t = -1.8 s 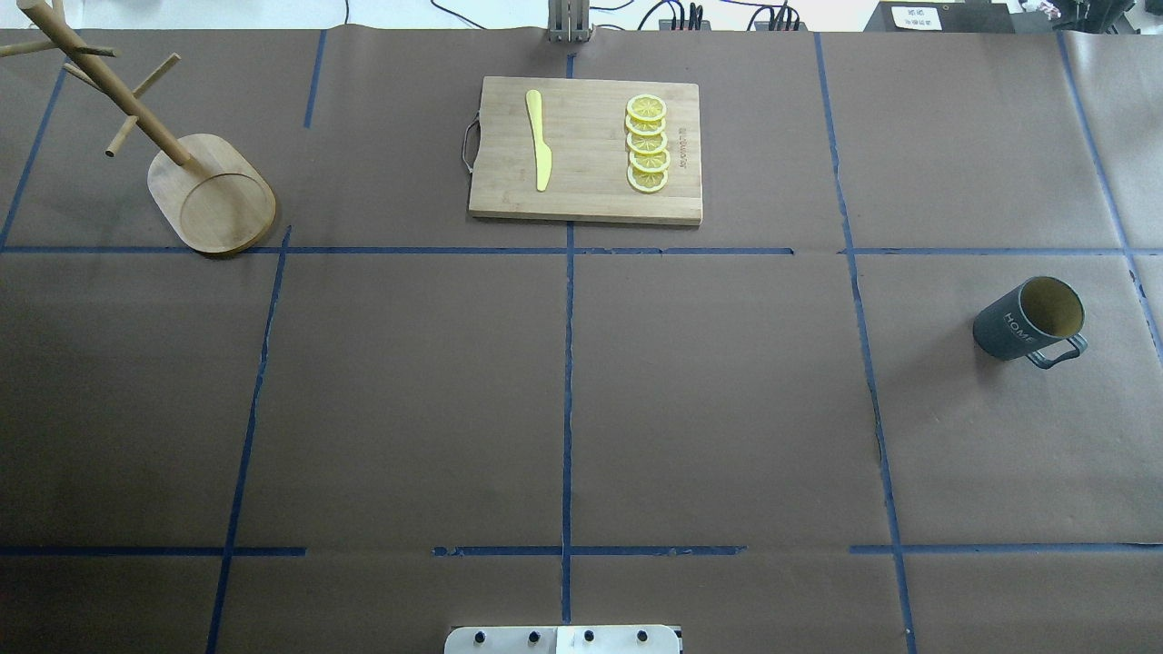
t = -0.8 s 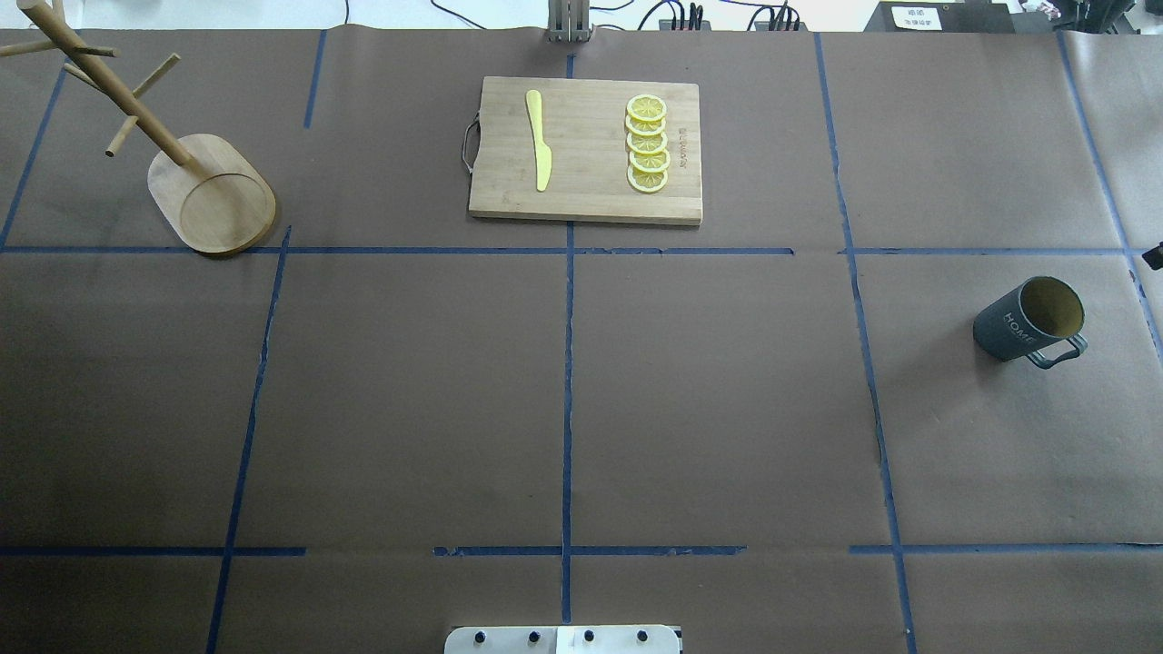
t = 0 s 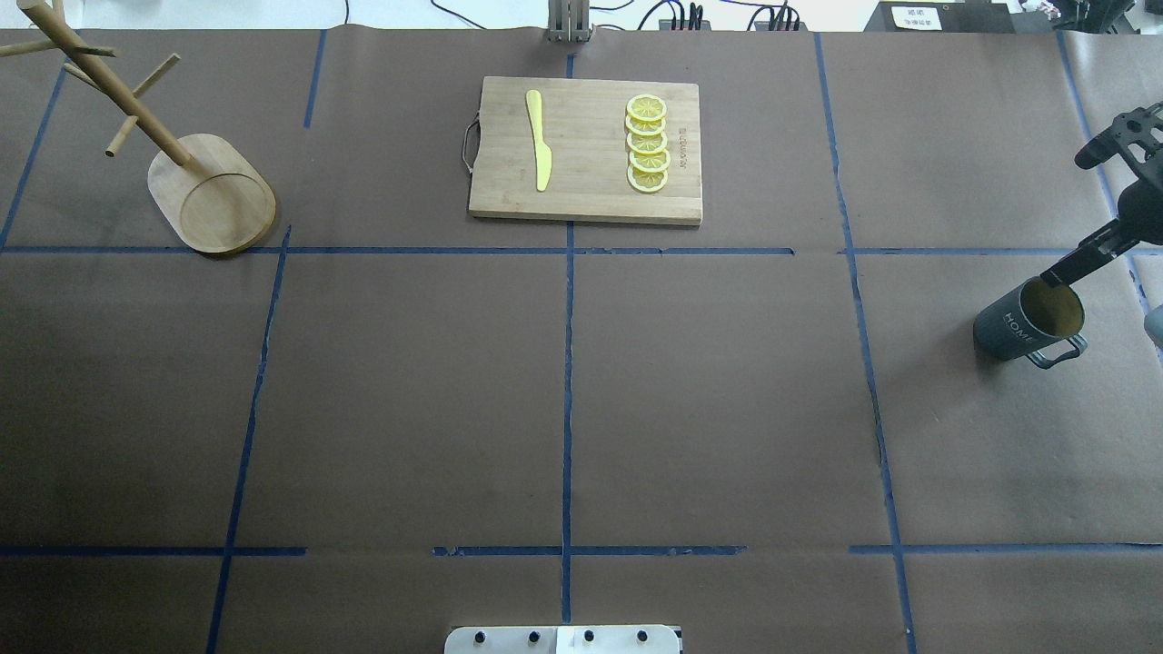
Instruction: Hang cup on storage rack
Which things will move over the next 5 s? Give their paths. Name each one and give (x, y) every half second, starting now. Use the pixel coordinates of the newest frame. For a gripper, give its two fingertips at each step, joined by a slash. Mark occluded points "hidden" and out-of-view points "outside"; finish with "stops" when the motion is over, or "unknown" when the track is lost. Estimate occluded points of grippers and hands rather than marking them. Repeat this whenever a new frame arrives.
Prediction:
dark teal cup: (1029, 322) (1029, 322) (1029, 322) (1020, 317) (984, 307) (915, 303) (791, 320) (666, 338) (616, 353) (587, 368) (575, 374)
robot's right gripper: (1041, 281)/(1086, 246) (1018, 309)/(1061, 276) (1017, 307)/(1042, 287) (1025, 298)/(1027, 297) (1017, 292)/(1019, 291) (946, 295)/(950, 296) (813, 302)/(816, 303) (692, 343)/(696, 345) (606, 371)/(609, 373) (597, 386)/(600, 388) (581, 376)/(616, 399)

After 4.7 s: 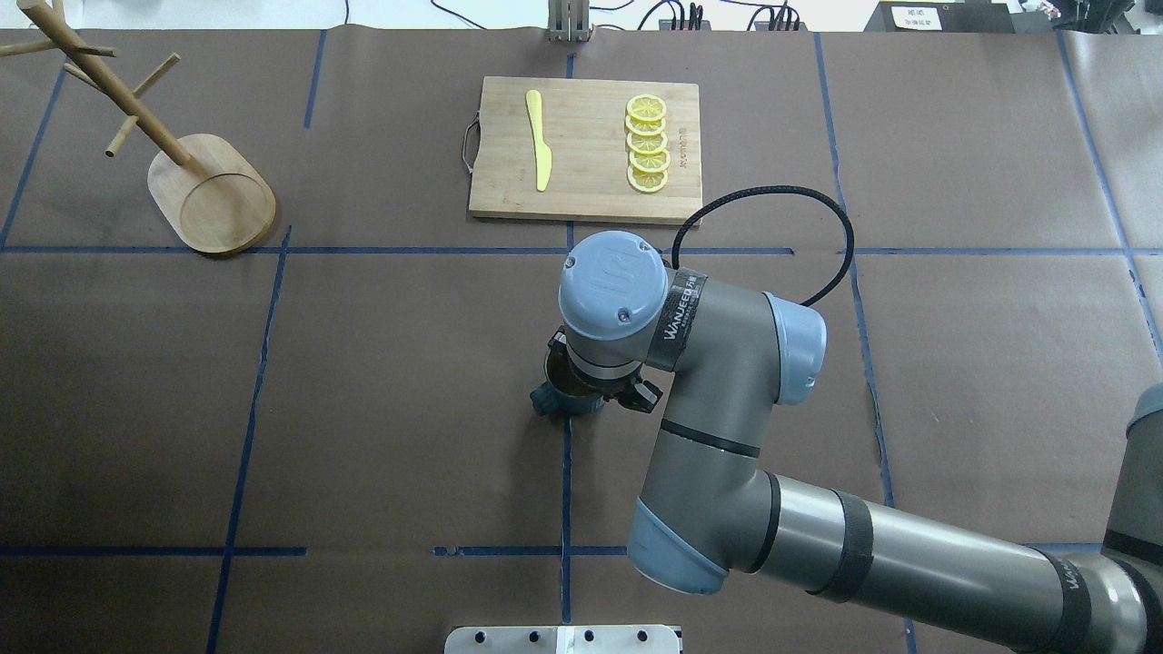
robot's left gripper: outside outside outside outside outside outside outside outside (149, 243)/(207, 274) (316, 283)/(371, 327) (414, 336)/(461, 386)
robot's right gripper: (595, 386)/(602, 391) (576, 356)/(627, 387) (658, 278)/(732, 306) (881, 226)/(956, 231) (1114, 242)/outside outside outside stops

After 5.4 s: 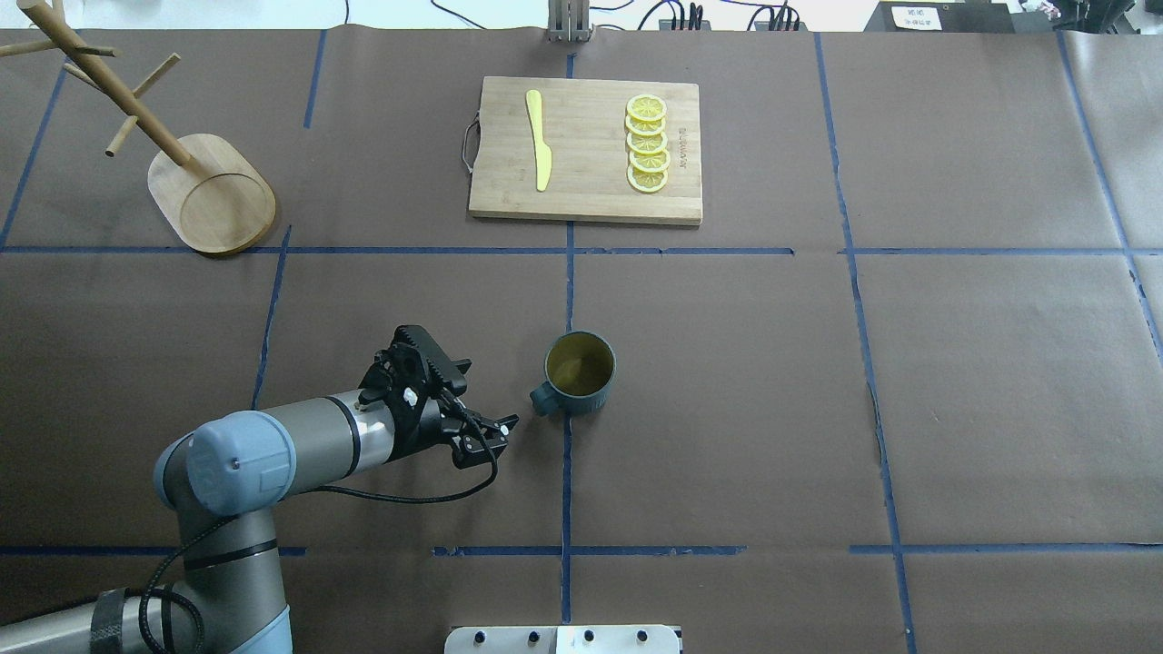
dark teal cup: (576, 374) (576, 374) (576, 374) (576, 374) (584, 368) (589, 363) (587, 329) (559, 283) (492, 177) (414, 79) (340, 54)
robot's left gripper: (468, 370)/(510, 421) (506, 388)/(549, 439) (528, 384)/(572, 434) (536, 374)/(576, 422) (547, 386)/(565, 406) (557, 386)/(567, 398) (564, 364)/(577, 373) (545, 320)/(557, 317) (487, 204)/(494, 190) (420, 99)/(421, 79) (339, 81)/(339, 61)

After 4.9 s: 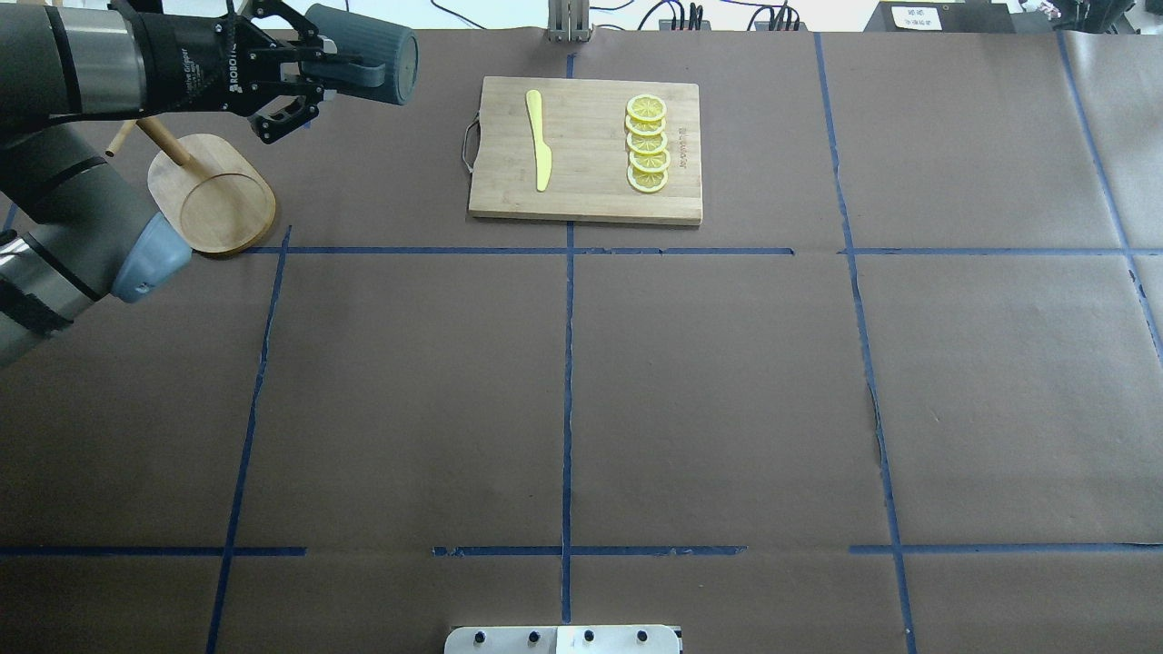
dark teal cup: (358, 54) (291, 51) (232, 56) (174, 62) (137, 67) (120, 71) stops
robot's left gripper: (360, 84)/(361, 64) (271, 74)/(269, 54) (180, 68)/(174, 47) (134, 72)/(127, 52) (124, 82)/(117, 63) (110, 81)/(102, 63) (110, 102)/(82, 35) (108, 103)/(71, 19) (103, 95)/(62, 2) (81, 135)/(69, 48) (37, 130)/(49, 77)

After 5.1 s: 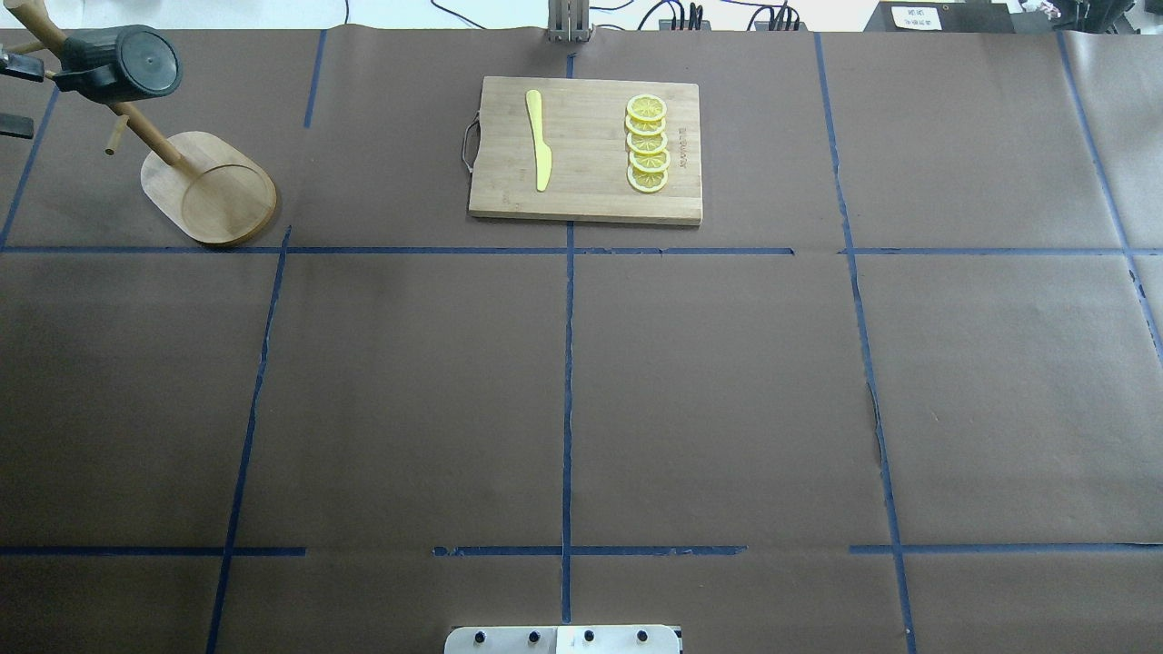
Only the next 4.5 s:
robot's left gripper: (28, 123)/(43, 78) outside/(17, 79) outside outside outside outside outside stops

